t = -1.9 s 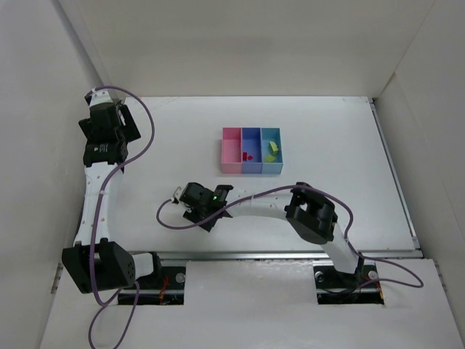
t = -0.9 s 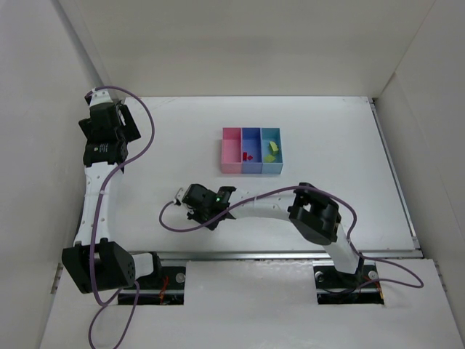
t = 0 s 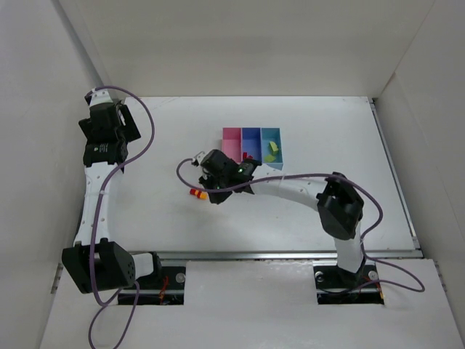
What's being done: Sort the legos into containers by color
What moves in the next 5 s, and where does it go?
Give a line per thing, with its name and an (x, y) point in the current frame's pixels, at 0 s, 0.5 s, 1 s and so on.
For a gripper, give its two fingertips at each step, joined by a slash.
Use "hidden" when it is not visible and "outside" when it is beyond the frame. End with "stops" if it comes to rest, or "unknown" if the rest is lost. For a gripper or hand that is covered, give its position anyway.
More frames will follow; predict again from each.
robot's left gripper: (103, 139)/(128, 130) (101, 139)/(126, 130) (100, 141)/(125, 131) (101, 140)/(126, 131) (161, 159)/(169, 180) (197, 183)/(191, 203) (202, 191)/(196, 210) (199, 189)/(197, 202) (201, 190)/(200, 197) (203, 189)/(202, 195) (205, 177)/(206, 183)
robot's right gripper: (213, 199)/(215, 197) (252, 138)/(254, 138) (249, 148)/(263, 145) (252, 148)/(265, 145) (252, 148)/(269, 141) (243, 157)/(258, 148) (242, 160)/(256, 150) (245, 164)/(258, 153) (245, 164)/(259, 153) (246, 163)/(260, 153) (254, 151)/(269, 146)

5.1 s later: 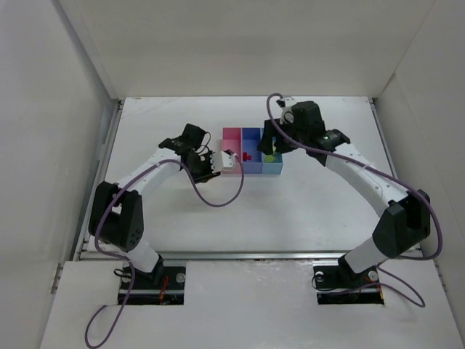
orange lego piece: hidden (219, 171) (223, 172) (225, 171) (227, 171) (227, 170) (228, 170) (231, 170) (236, 165) (242, 167) (258, 165)
robot's left gripper: (206, 175)/(207, 181) (214, 166)/(215, 172) (218, 168)/(219, 174) (220, 166)/(222, 172) (221, 166)/(223, 172) (223, 166)/(224, 172) (223, 165)/(225, 171) (225, 164)/(227, 171) (222, 169)/(225, 175) (216, 182)/(218, 187) (199, 200)/(201, 206)
robot's right gripper: (258, 148)/(273, 145) (233, 165)/(245, 165) (224, 166)/(236, 167) (223, 167)/(232, 168) (223, 166)/(230, 167) (225, 166)/(227, 166) (227, 165)/(229, 166) (230, 164)/(232, 165) (237, 161)/(239, 162) (243, 162)/(245, 163) (259, 162)/(262, 162)

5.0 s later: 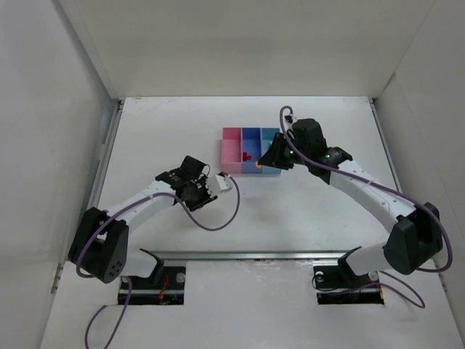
orange lego piece: (259, 165) (260, 164) (259, 162) (255, 158) (239, 167) hidden hidden hidden hidden hidden hidden
robot's left gripper: (199, 200)/(201, 206) (197, 193)/(203, 208) (199, 145)/(213, 172) (223, 148)/(235, 177) (234, 157)/(241, 181) (233, 158)/(240, 175) (235, 161)/(238, 170) (236, 163)/(237, 166) (236, 162)/(237, 167) (223, 172)/(225, 176) (209, 170)/(212, 174)
robot's right gripper: (259, 162)/(262, 162) (262, 160)/(265, 161) (261, 161)/(264, 161) (256, 155)/(259, 156) (238, 161)/(240, 161) (236, 163)/(238, 163) (236, 163)/(238, 163) (236, 162)/(239, 162) (239, 162)/(241, 162) (258, 151)/(260, 151) (252, 147)/(255, 147)

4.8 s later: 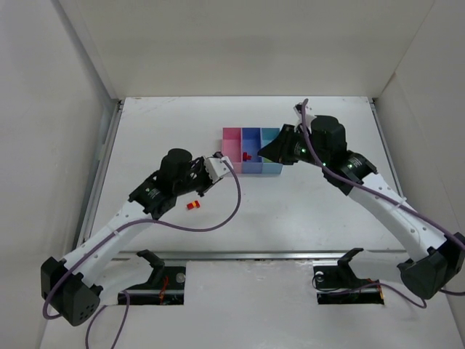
robot's left gripper: (218, 173)/(220, 177) (200, 168)/(204, 171) (198, 169)/(201, 171) (200, 168)/(204, 171) (228, 134)/(231, 137) (229, 139)/(232, 142) (227, 139)/(237, 150) (225, 138)/(241, 155) (233, 145)/(234, 146) (223, 137)/(236, 151) (185, 157)/(194, 183)
robot's right gripper: (259, 151)/(261, 152) (235, 135)/(238, 135) (229, 144)/(238, 143) (228, 140)/(241, 139) (282, 113)/(296, 115) (284, 130)/(299, 132) (285, 130)/(299, 132) (285, 130)/(300, 132) (286, 130)/(300, 132) (286, 130)/(301, 132) (275, 139)/(290, 138)

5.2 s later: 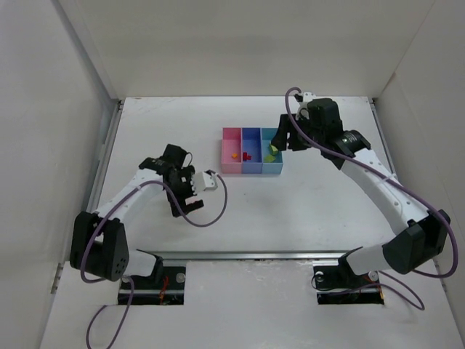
red lego brick: hidden (197, 204) (197, 204) (198, 204) (200, 195) (211, 168) (227, 160) (230, 161) stops
robot's left gripper: (181, 189)/(186, 214) (186, 192)/(193, 214) (188, 194)/(194, 209) (193, 199)/(195, 205) (194, 195)/(195, 199) (207, 160)/(209, 165) (224, 160)/(225, 164) (226, 159)/(227, 163) (226, 158)/(228, 163) stops
robot's right gripper: (272, 142)/(287, 140) (272, 145)/(287, 143) (273, 144)/(288, 143) (273, 144)/(288, 143) (270, 146)/(285, 144) (255, 153)/(266, 152) (230, 156)/(240, 155) (227, 156)/(232, 155) stops

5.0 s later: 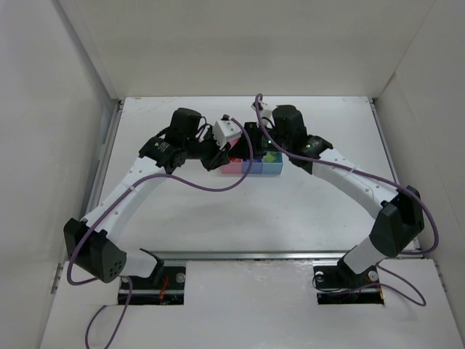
red lego brick: (232, 159) (234, 158) (244, 157) (255, 148) (253, 148) (254, 148) (253, 142) stops
robot's left gripper: (228, 157)/(230, 161) (228, 155)/(230, 159) (229, 159)/(231, 163) (216, 165)/(218, 169) (202, 167)/(205, 170) stops
robot's right gripper: (227, 154)/(232, 154) (229, 153)/(231, 153) (246, 150)/(248, 150) (252, 142)/(254, 143) stops

